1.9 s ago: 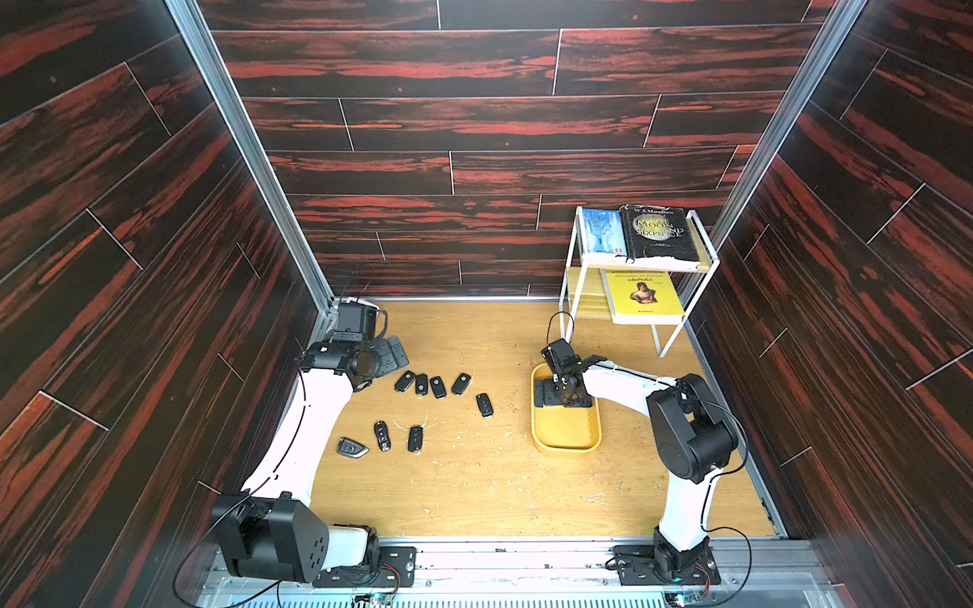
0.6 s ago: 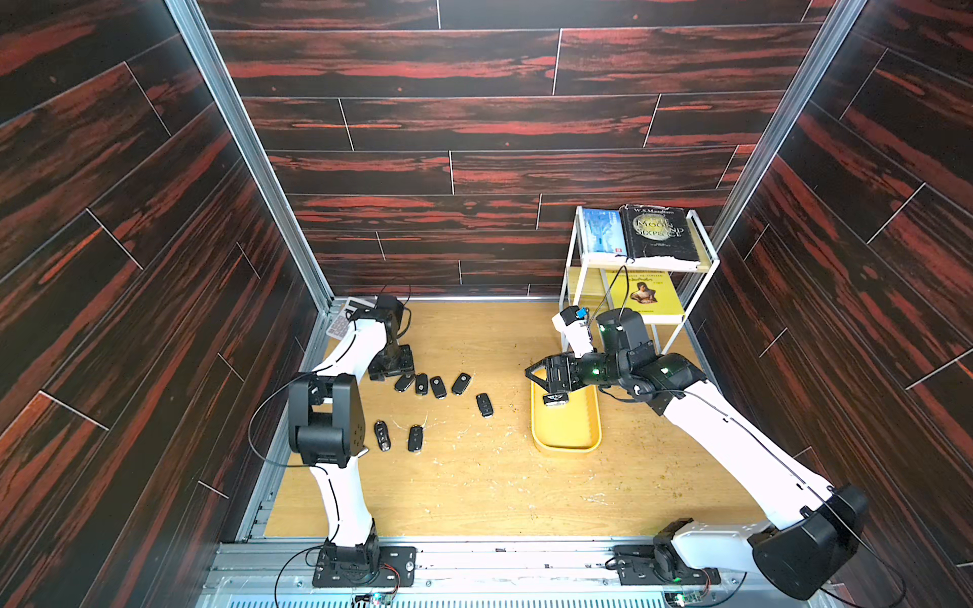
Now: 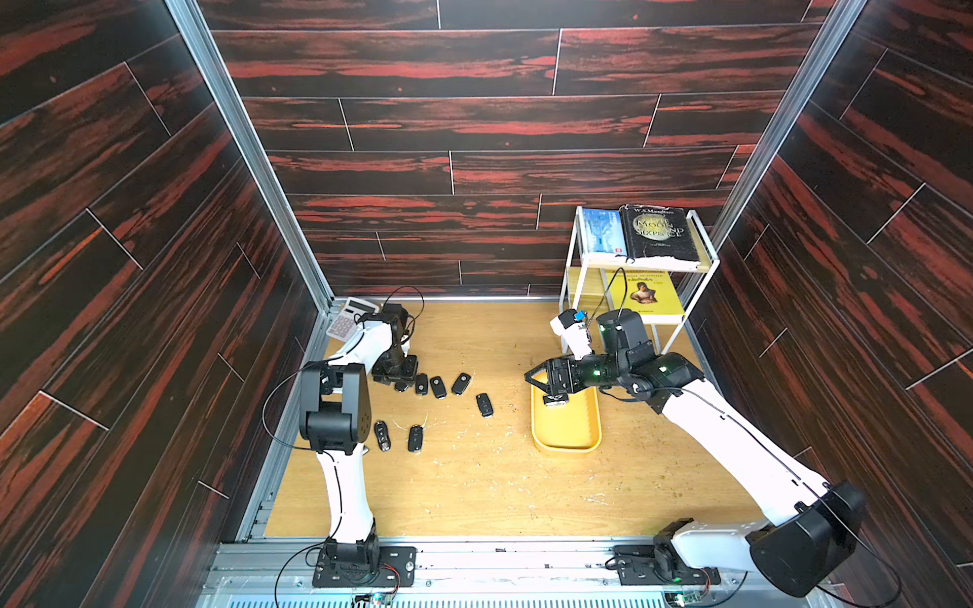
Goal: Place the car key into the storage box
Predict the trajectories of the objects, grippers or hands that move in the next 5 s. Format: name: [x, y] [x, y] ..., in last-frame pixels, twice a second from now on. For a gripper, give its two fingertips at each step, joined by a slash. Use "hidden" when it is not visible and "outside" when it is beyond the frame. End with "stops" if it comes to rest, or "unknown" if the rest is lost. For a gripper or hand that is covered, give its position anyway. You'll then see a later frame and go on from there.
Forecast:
black car key: [404, 382] [405, 383] [405, 385] [406, 386] [420, 342] [464, 364] [489, 373] [491, 375] [491, 375] [494, 372] [502, 358]
left gripper: [389, 385]/[417, 378] [392, 386]/[416, 381] [395, 387]/[416, 383] [398, 388]/[415, 385] [423, 351]/[426, 342] [464, 376]/[468, 367] [491, 384]/[494, 374] [492, 386]/[494, 376] [491, 387]/[493, 378] [491, 387]/[476, 377] [424, 362]/[431, 353]
right gripper: [526, 374]/[531, 382] [526, 375]/[531, 383] [526, 376]/[532, 384] [526, 377]/[532, 385] [522, 380]/[528, 389] [510, 370]/[499, 396] [504, 365]/[491, 392] [498, 367]/[490, 389] [492, 369]/[489, 385] [492, 365]/[490, 378] [498, 351]/[498, 364]

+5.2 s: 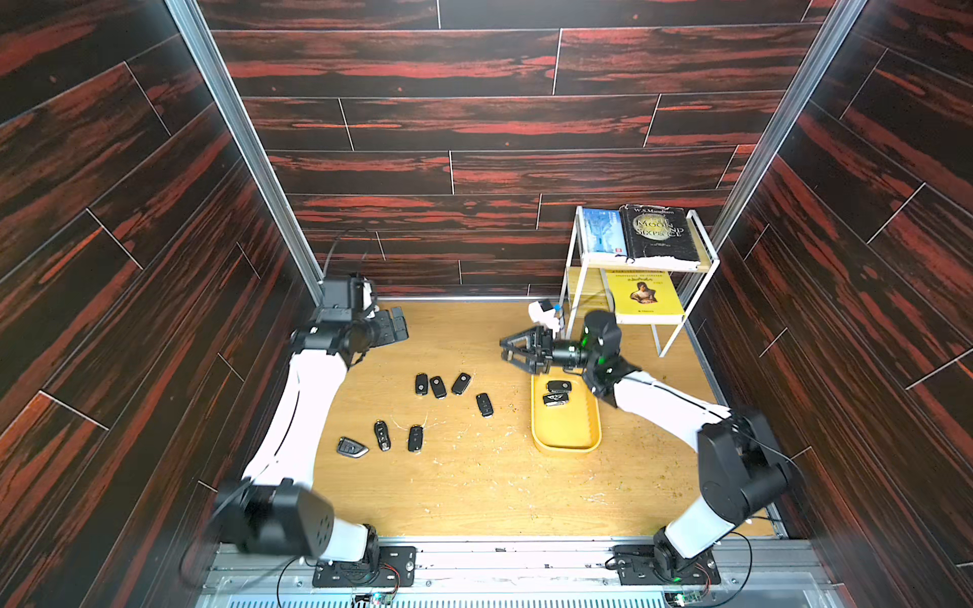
black car key: [506, 351] [543, 389] [550, 404] [550, 410] stops
left gripper: [379, 347]/[407, 337] [365, 382]/[409, 371] [369, 393]/[415, 378] [369, 395]/[417, 380] [369, 397]/[416, 382] [366, 407]/[413, 390] [364, 417]/[410, 399] [363, 428]/[408, 409] [368, 440]/[409, 422] [378, 440]/[403, 428] [386, 432]/[401, 424]
right gripper: [500, 344]/[503, 357] [535, 388]/[541, 397] [547, 400]/[546, 411] [544, 410]/[550, 413] [540, 415]/[552, 412] [540, 410]/[548, 413] [540, 405]/[543, 413] [540, 402]/[540, 414] [541, 404]/[544, 416] [553, 404]/[557, 421] [579, 397]/[581, 416]

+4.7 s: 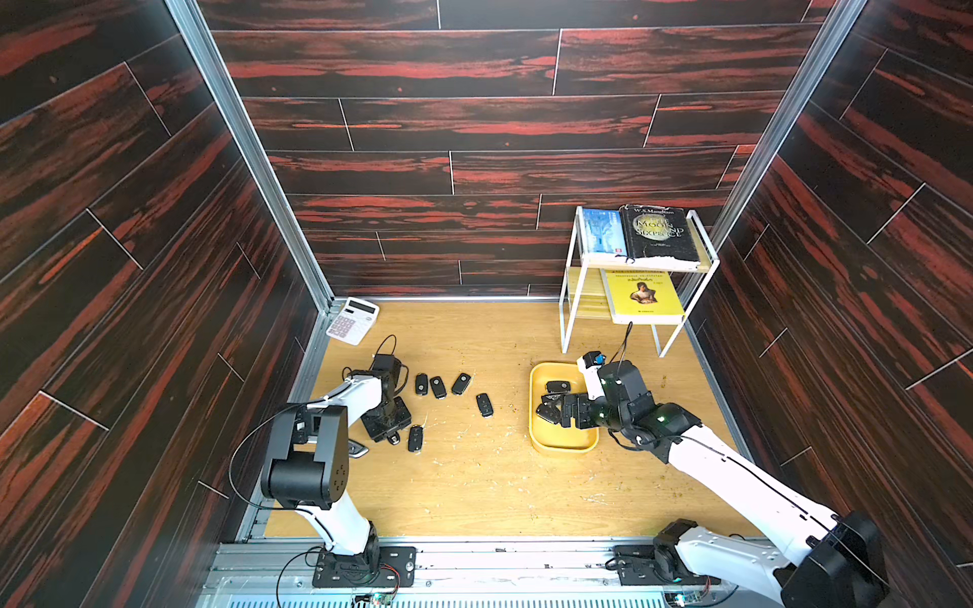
yellow storage box: [562, 407] [562, 407] [562, 407] [562, 407] [560, 407] [558, 407] [547, 407] [535, 407] stops
black car key: [547, 412] [547, 412] [547, 412] [547, 412] [545, 413] [542, 413] [532, 414] [521, 415] stops
slim silver-tipped car key: [391, 432] [395, 422] [403, 402] [412, 389] [427, 383] [445, 375] [455, 373] [463, 376] [478, 379] [500, 383] [522, 386]
black car key: [558, 386] [558, 386] [558, 386] [558, 386] [556, 386] [552, 386] [541, 386] [528, 386] hidden hidden hidden
black chrome-trimmed car key: [553, 398] [553, 398] [553, 398] [553, 398] [551, 398] [548, 398] [537, 398] [524, 398] stops
left gripper: [383, 436]/[398, 429] [389, 426]/[403, 419] [397, 406]/[412, 400] [408, 395]/[420, 388] [427, 391]/[434, 382] [448, 384]/[451, 375] [457, 382]/[460, 373] [464, 384]/[467, 375] [478, 386]/[483, 378] [498, 388]/[506, 382] [517, 390]/[529, 386]
right gripper: [561, 404]/[564, 424] [585, 396]/[587, 413] [585, 401]/[586, 411] [581, 405]/[583, 413] [579, 404]/[580, 412] [577, 404]/[578, 411] [568, 402]/[569, 410] [557, 401]/[560, 409] [564, 396]/[567, 405] [580, 386]/[581, 398] [596, 376]/[596, 390]

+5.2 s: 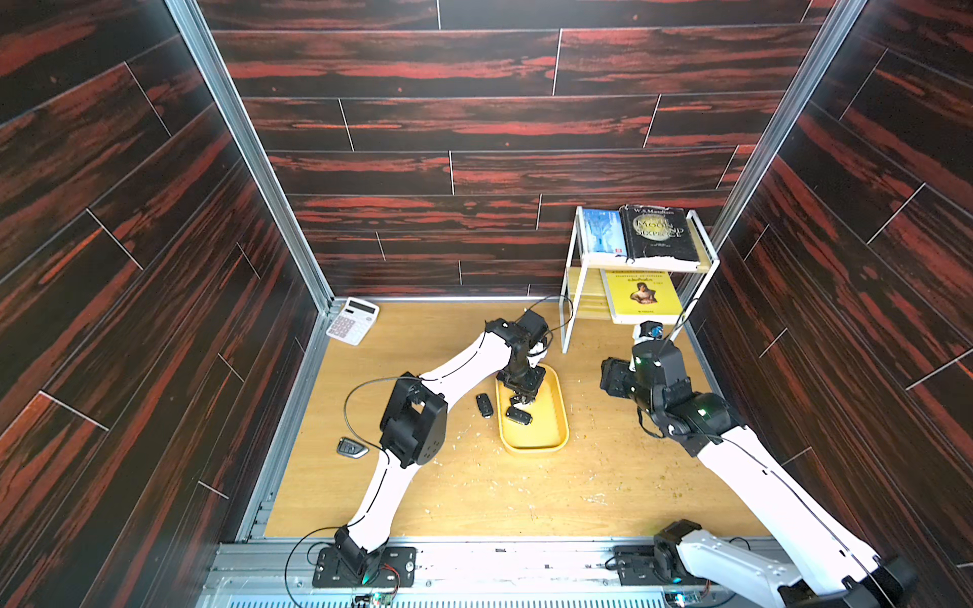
black car key: [518, 415] [518, 415] [518, 415] [537, 420] stops
slim silver-tipped car key: [531, 388] [541, 394] [545, 398] [554, 399] stops
left gripper: [525, 391]/[538, 388] [533, 397]/[548, 395] [539, 401]/[553, 399] [529, 402]/[566, 401] [524, 396]/[566, 395] [495, 397]/[537, 392] [425, 415]/[468, 397] [356, 432]/[400, 401] [355, 454]/[390, 413] [351, 461]/[377, 415] [350, 467]/[369, 424]
right gripper: [602, 372]/[602, 388] [615, 371]/[614, 388] [620, 372]/[617, 389] [619, 372]/[617, 389] [614, 371]/[612, 387] [607, 374]/[605, 391] [595, 385]/[597, 404] [584, 397]/[588, 416] stops

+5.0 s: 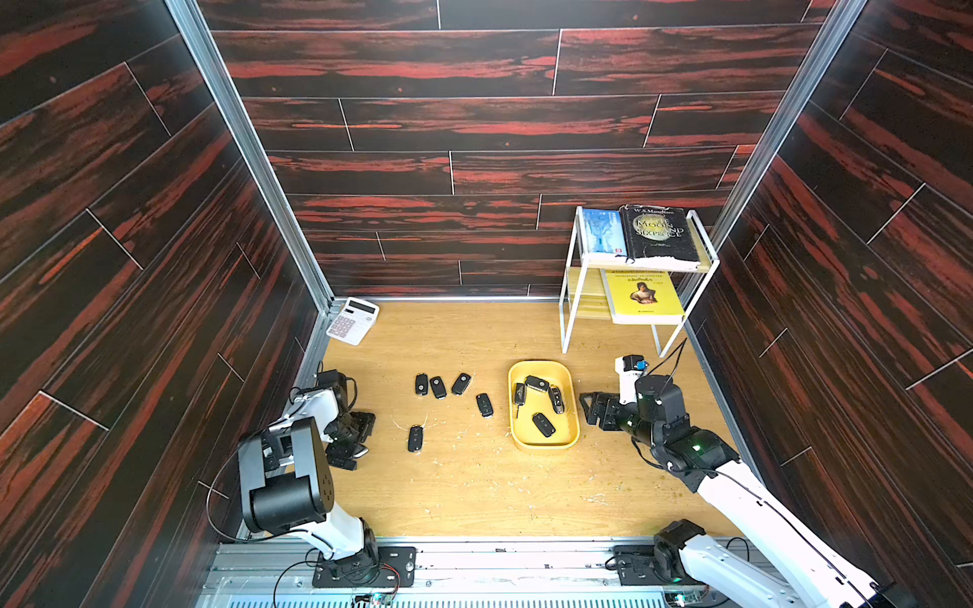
gray silver-edged car key: [351, 447] [349, 451] [348, 453] [349, 429] [379, 399] [424, 368] [479, 353] [513, 366] [525, 377] [531, 383] [531, 394]
left gripper: [350, 467]/[369, 424] [347, 463]/[359, 440] [347, 461]/[356, 444] [347, 438]/[358, 421] [378, 407]/[389, 393] [426, 374]/[433, 365] [481, 362]/[486, 353] [512, 373]/[519, 366] [522, 383]/[534, 378] [525, 386]/[538, 385] [525, 397]/[538, 397]

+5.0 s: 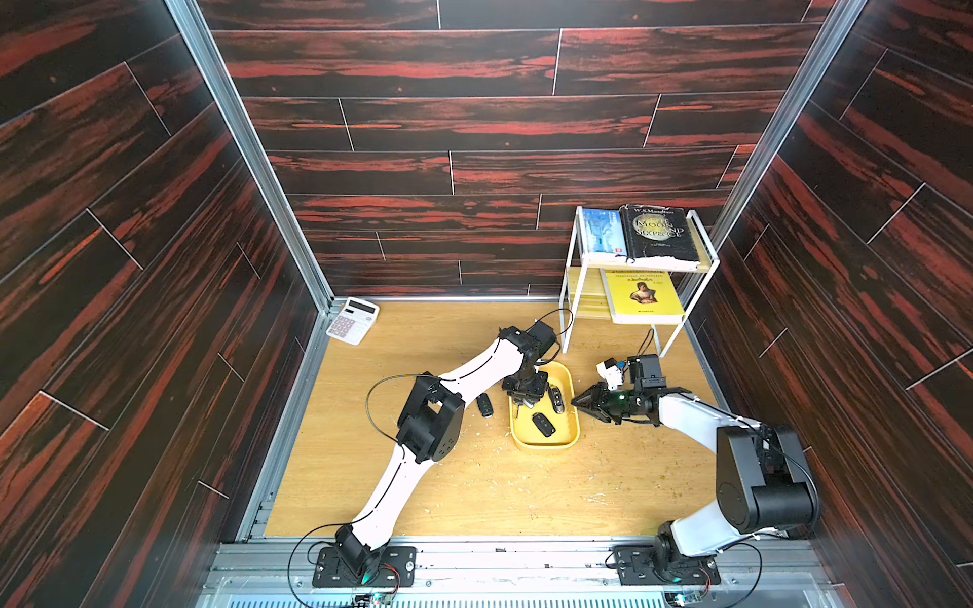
left gripper: [525, 397]/[538, 397] [526, 399]/[540, 399] [526, 400]/[543, 402] [520, 400]/[548, 404] [512, 397]/[555, 403] [494, 374]/[535, 379] [403, 375]/[445, 370] [399, 387]/[439, 378] [397, 397]/[433, 385] [401, 390]/[435, 382] [413, 385]/[429, 382]

